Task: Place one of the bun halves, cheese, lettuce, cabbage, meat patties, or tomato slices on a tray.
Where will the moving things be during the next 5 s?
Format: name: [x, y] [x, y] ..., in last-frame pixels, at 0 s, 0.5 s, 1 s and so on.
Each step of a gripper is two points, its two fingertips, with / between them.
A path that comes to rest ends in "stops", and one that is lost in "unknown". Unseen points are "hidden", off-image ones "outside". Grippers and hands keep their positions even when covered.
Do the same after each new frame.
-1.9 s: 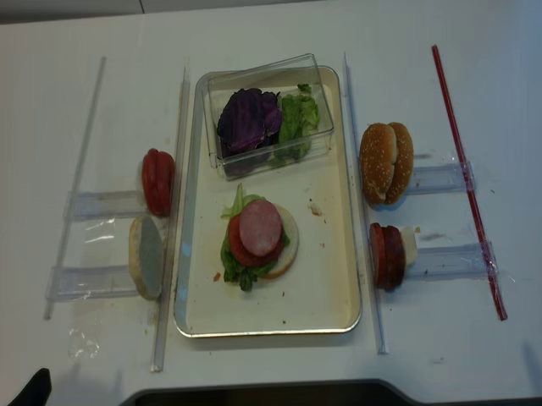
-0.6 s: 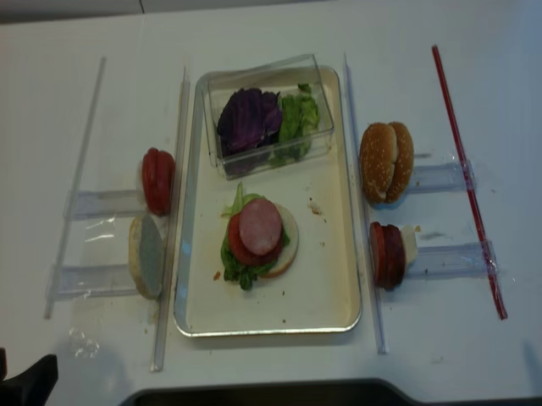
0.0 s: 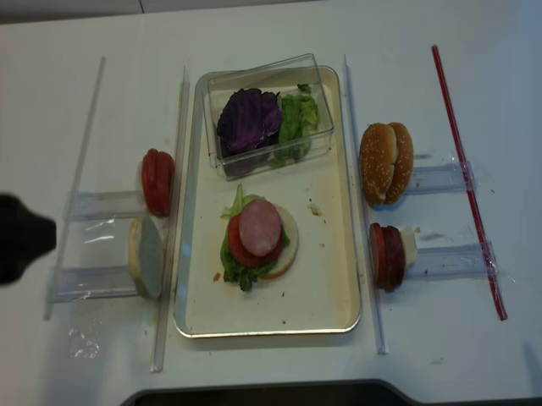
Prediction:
purple cabbage leaf: [245, 119] [245, 119] [245, 119] [245, 119] [245, 119] [245, 122] [249, 120] [248, 115] [245, 100] [240, 76] [232, 57]
black robot gripper: [15, 213]/[54, 225] [33, 143]/[77, 143] [80, 109]/[124, 105] [149, 105]/[191, 101] [218, 101]/[257, 97] [227, 127]/[264, 123] [250, 124]/[257, 122] [248, 118]/[255, 115] [245, 103]/[252, 101] [239, 77]/[246, 74] [231, 54]/[238, 51]

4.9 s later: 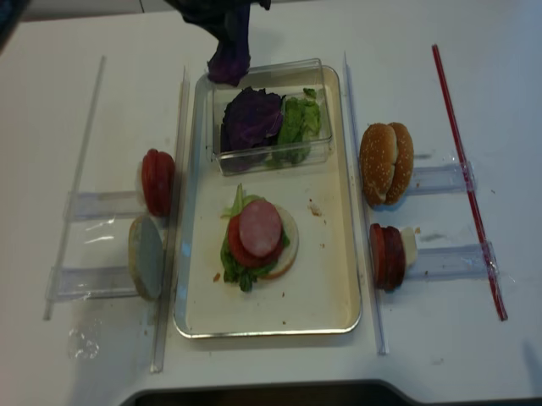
purple cabbage leaf: [231, 49] [236, 101] [262, 180] [255, 207] [253, 217] [256, 221] [259, 226] stops
black robot gripper: [230, 46]/[237, 43] [236, 96]/[244, 93] [263, 172]/[270, 168] [258, 202]/[265, 198] [256, 212]/[263, 209] [259, 217]/[267, 213] [254, 222]/[271, 218] [244, 227]/[274, 223] [231, 209]/[269, 205] [202, 154]/[241, 154] [107, 104]/[147, 108]

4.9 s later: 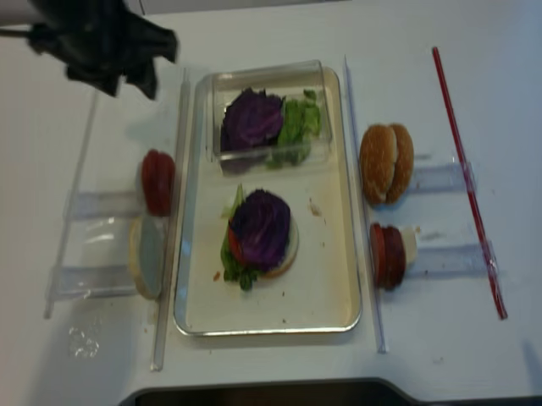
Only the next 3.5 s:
black robot gripper: [113, 96]/[153, 98] [75, 147]/[115, 157] [38, 198]/[76, 215] [7, 258]/[39, 278] [0, 345]/[15, 352] [0, 367]/[23, 373] [0, 361]/[38, 369] [0, 361]/[38, 368]

